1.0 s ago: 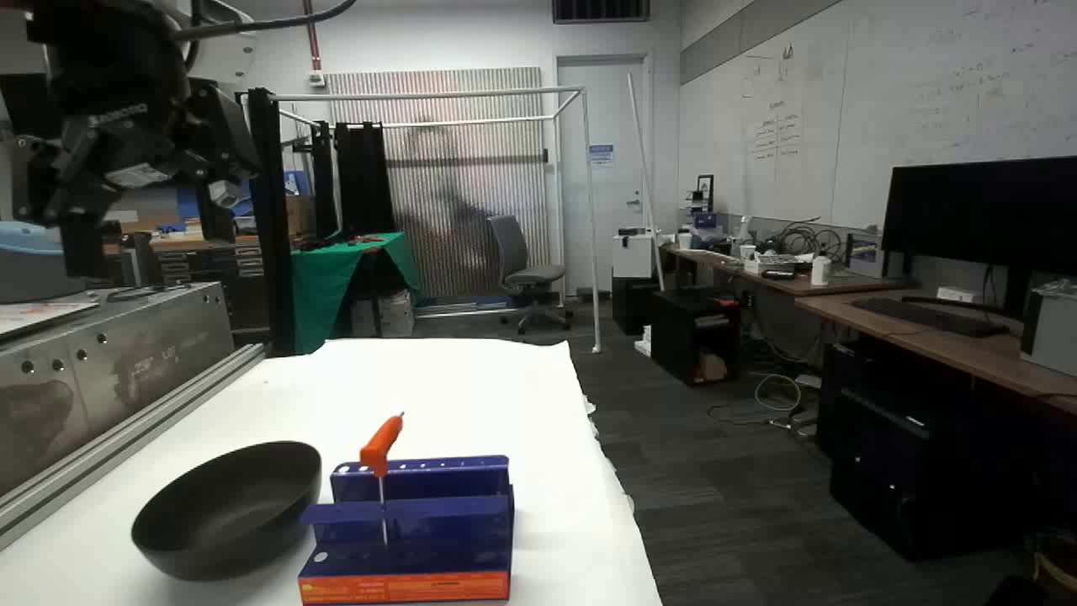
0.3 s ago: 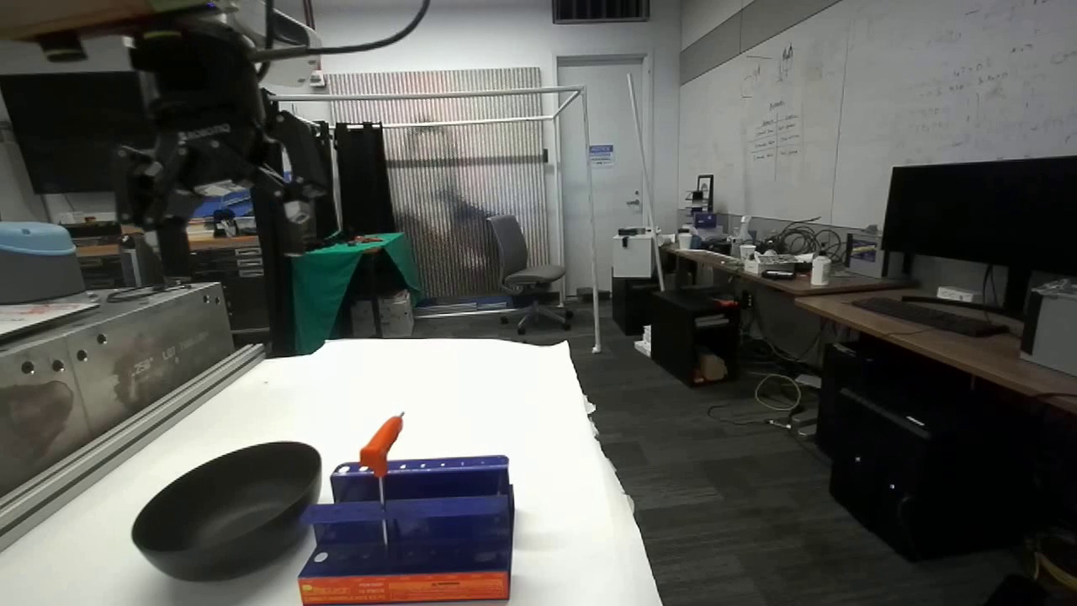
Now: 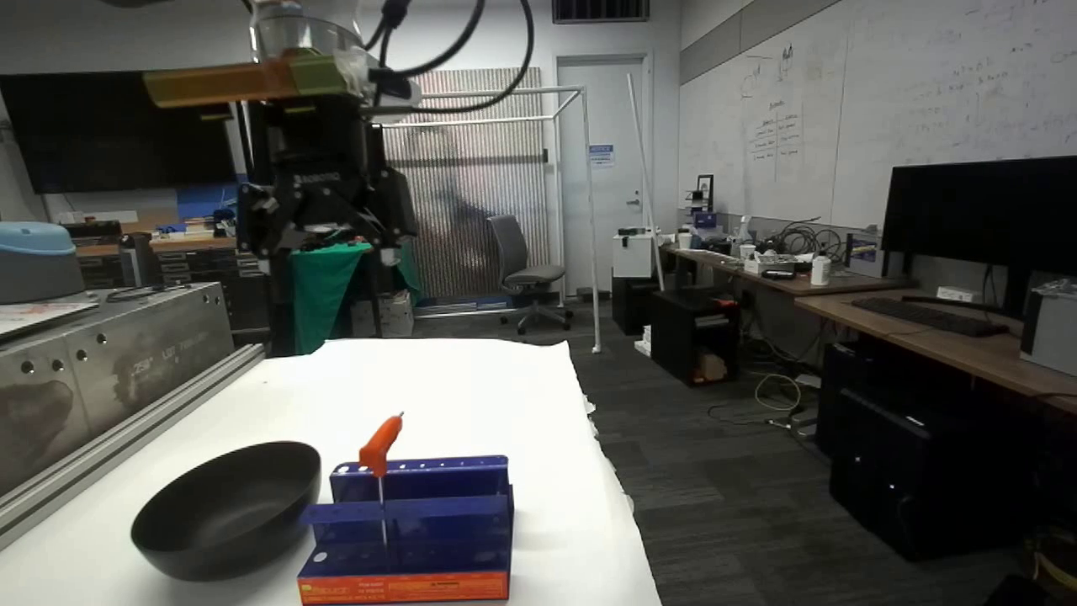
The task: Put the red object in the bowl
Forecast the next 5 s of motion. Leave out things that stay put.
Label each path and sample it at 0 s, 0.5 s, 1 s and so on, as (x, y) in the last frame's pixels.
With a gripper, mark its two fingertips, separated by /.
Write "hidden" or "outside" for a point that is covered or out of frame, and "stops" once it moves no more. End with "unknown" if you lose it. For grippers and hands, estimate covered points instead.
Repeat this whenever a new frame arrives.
red T-handle hex key: (382, 470) (382, 470) (382, 470) (386, 472) (380, 454) (337, 387) (264, 339) (183, 399) (132, 453) (149, 455) (151, 405)
gripper: (380, 294)/(288, 302) (440, 413)/(354, 413) (437, 476)/(371, 474) (413, 471)/(391, 471) (401, 446)/(383, 446) (365, 356)/(346, 358) (273, 315)/(262, 314) (179, 402)/(170, 400) (144, 449)/(135, 447) (166, 448)/(157, 447) (157, 397)/(148, 395)

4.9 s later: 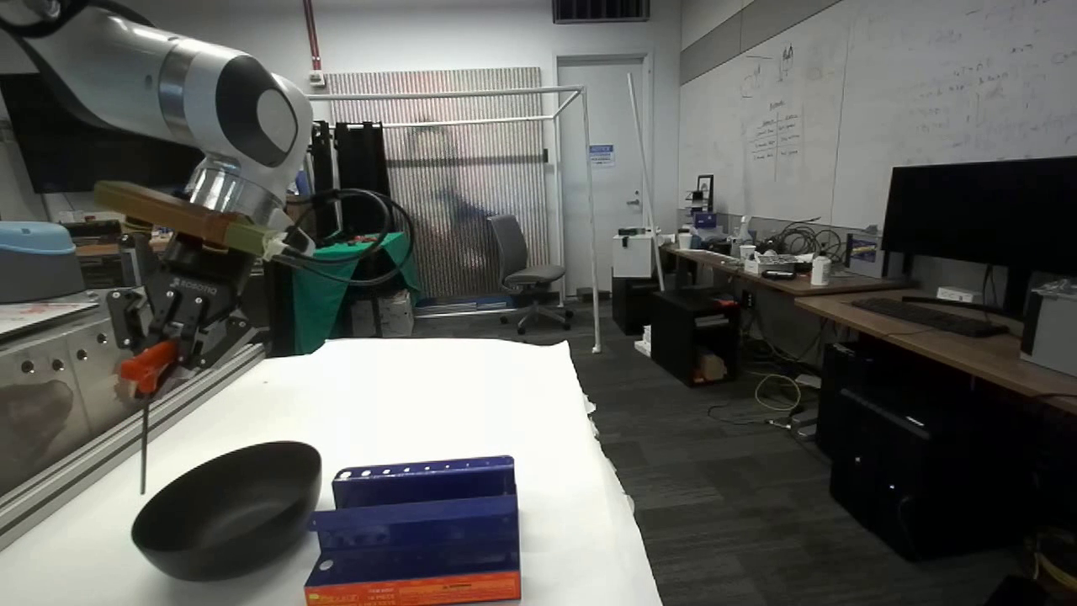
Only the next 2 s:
red T-handle hex key: (146, 407) (180, 392) (226, 439) (286, 452) (303, 460)
gripper: (157, 403)/(147, 402) (189, 385)/(181, 383) (232, 436)/(222, 433) (275, 432)/(220, 417) (299, 389)/(220, 368)

